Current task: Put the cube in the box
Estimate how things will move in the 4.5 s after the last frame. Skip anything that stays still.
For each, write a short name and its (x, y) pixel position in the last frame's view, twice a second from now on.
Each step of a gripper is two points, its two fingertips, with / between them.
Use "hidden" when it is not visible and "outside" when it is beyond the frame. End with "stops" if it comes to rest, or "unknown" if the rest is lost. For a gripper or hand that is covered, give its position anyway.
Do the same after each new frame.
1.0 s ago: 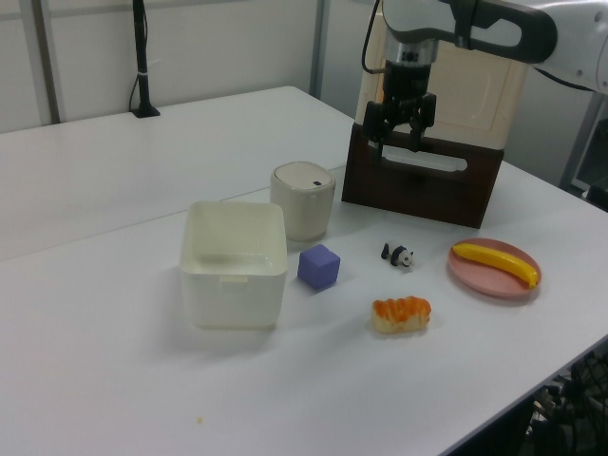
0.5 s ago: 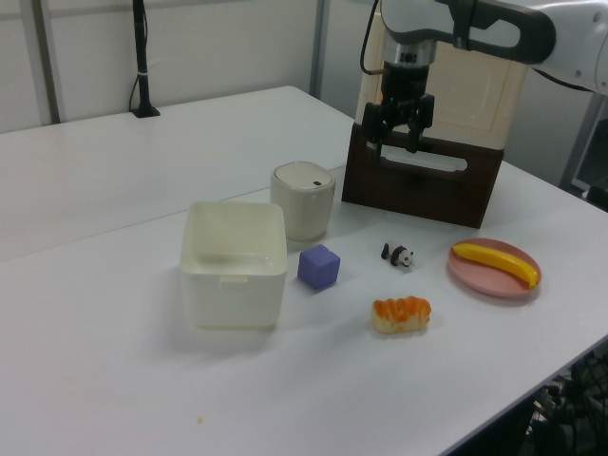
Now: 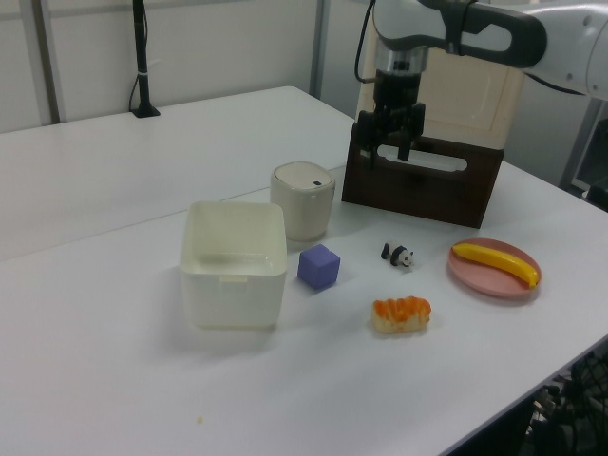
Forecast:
purple cube: (319, 267) (319, 267) (319, 267) (319, 267) (320, 266) (333, 253) (309, 204) (254, 198) (240, 243) (231, 256)
black robot gripper: (368, 168)/(403, 160) (339, 200)/(372, 191) (316, 237)/(344, 226) (301, 256)/(329, 245) (306, 268)/(331, 255) (325, 255)/(340, 238) (300, 203)/(322, 191) (243, 196)/(271, 188) (229, 201)/(267, 203) (302, 173)/(344, 170)

